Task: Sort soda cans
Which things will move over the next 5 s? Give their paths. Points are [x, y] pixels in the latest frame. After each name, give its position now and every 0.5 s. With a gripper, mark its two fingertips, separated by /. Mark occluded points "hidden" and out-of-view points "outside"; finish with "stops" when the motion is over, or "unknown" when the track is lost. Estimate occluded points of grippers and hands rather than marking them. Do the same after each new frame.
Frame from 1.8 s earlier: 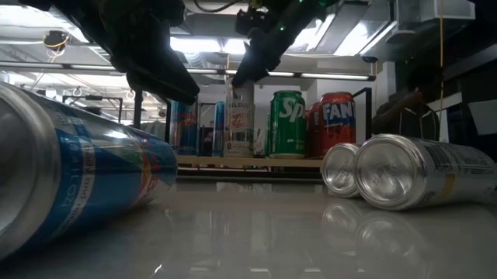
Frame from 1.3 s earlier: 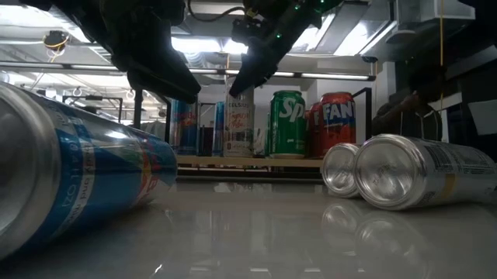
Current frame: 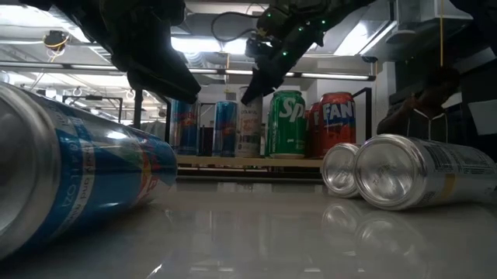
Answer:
robot's left gripper: [195, 101]/[198, 93] [195, 102]/[198, 93] [195, 102]/[198, 93] [195, 102]/[198, 93] [196, 101]/[199, 92] [196, 101]/[199, 92] [196, 101]/[199, 92] [196, 101]/[199, 92] [196, 101]/[199, 92] [182, 95]/[184, 73] [165, 89]/[170, 59]
robot's right gripper: [244, 98]/[248, 100] [248, 100]/[252, 101] [247, 100]/[251, 101] [247, 100]/[252, 101] [247, 100]/[252, 101] [247, 100]/[252, 101] [247, 100]/[252, 101] [245, 99]/[251, 100] [245, 94]/[251, 97] [257, 63]/[258, 69] [288, 19]/[276, 36]

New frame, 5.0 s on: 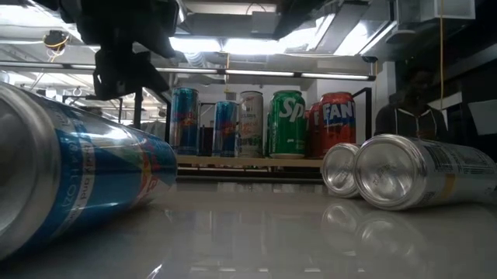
tall blue and silver Red Bull can: [75, 168] [75, 168] [75, 168] [75, 168] [75, 169] [77, 174] [113, 171] [256, 133] [291, 103] [309, 83] [316, 68]
robot's left gripper: [165, 89]/[170, 59] [107, 100]/[136, 39] [41, 74]/[110, 14] [38, 114]/[135, 58] [16, 153]/[135, 102] [39, 201]/[149, 151] [135, 189]/[185, 158] [258, 130]/[279, 104] [291, 107]/[304, 90] [319, 56]/[330, 35] [320, 53]/[331, 32]
robot's right gripper: [288, 19]/[276, 36] [291, 29]/[268, 49] [300, 40]/[266, 60] [285, 33]/[255, 53] [285, 33]/[255, 52] [285, 33]/[255, 53] [285, 33]/[255, 53] [293, 41]/[255, 51] [344, 44]/[291, 55] [360, 14]/[296, 38] [357, 11]/[295, 37]

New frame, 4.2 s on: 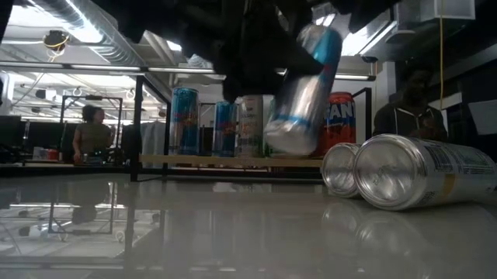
tall blue and silver Red Bull can: [304, 91] [312, 77] [319, 62] [322, 55] [322, 53] [322, 53] [317, 54] [313, 56] [300, 55] [259, 55] [240, 85]
robot's left gripper: [304, 90]/[315, 72] [320, 53]/[331, 32] [321, 52]/[331, 30] [321, 56]/[330, 32] [322, 54]/[331, 28] [323, 53]/[331, 27] [321, 57]/[332, 26] [318, 65]/[333, 23] [263, 94]/[275, 54] [178, 92]/[183, 62] [186, 83]/[189, 61]
robot's right gripper: [348, 27]/[291, 44] [361, 13]/[297, 37] [356, 13]/[294, 38] [366, 3]/[297, 28] [356, 2]/[287, 18] [350, 9]/[292, 21] [341, 11]/[300, 19] [340, 9]/[298, 18] [325, 11]/[288, 18] [266, 22]/[251, 29] [249, 68]/[244, 69]

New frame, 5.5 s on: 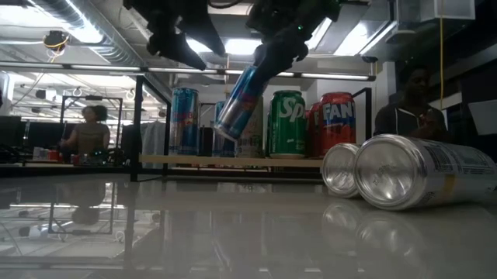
tall blue and silver Red Bull can: [240, 102] [244, 113] [247, 117] [248, 118] [249, 118] [249, 117] [250, 113] [253, 104] [257, 92] [255, 84] [251, 77]
robot's left gripper: [207, 69]/[224, 55] [220, 107]/[241, 101] [234, 106]/[254, 101] [236, 107]/[255, 101] [246, 126]/[267, 123] [249, 125]/[261, 123] [248, 121]/[261, 120] [247, 114]/[261, 113] [254, 102]/[269, 99] stops
robot's right gripper: [249, 82]/[245, 83] [253, 93]/[248, 95] [254, 93]/[248, 95] [253, 92]/[248, 95] [256, 93]/[250, 96] [257, 93]/[250, 96] [257, 86]/[251, 89] [259, 81]/[254, 82] [265, 74]/[260, 76] stops

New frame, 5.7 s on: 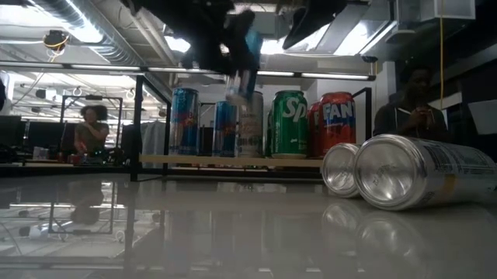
tall blue and silver Red Bull can: [245, 67] [236, 85] [228, 102] [224, 112] [223, 117] stops
robot's left gripper: [242, 74]/[256, 69] [225, 76]/[237, 68] [222, 107]/[234, 100] [222, 127]/[235, 123] [220, 128]/[236, 124] [221, 127]/[236, 123] [220, 128]/[238, 122] [220, 126]/[239, 120] [224, 115]/[244, 104] [225, 105]/[245, 93] [225, 87]/[245, 75]
robot's right gripper: [292, 38]/[285, 45] [297, 39]/[285, 52] [270, 36]/[262, 48] [264, 52]/[258, 63] stops

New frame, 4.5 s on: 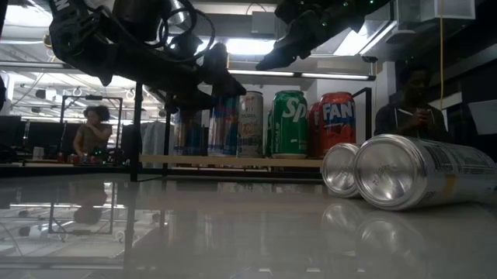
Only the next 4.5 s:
robot's left gripper: [225, 105]/[245, 93] [225, 87]/[245, 75] [220, 68]/[240, 54] [219, 40]/[237, 21] [229, 52]/[246, 29] [226, 112]/[245, 95] [225, 125]/[246, 112] [215, 122]/[239, 112] [216, 122]/[239, 111] [221, 126]/[244, 111]

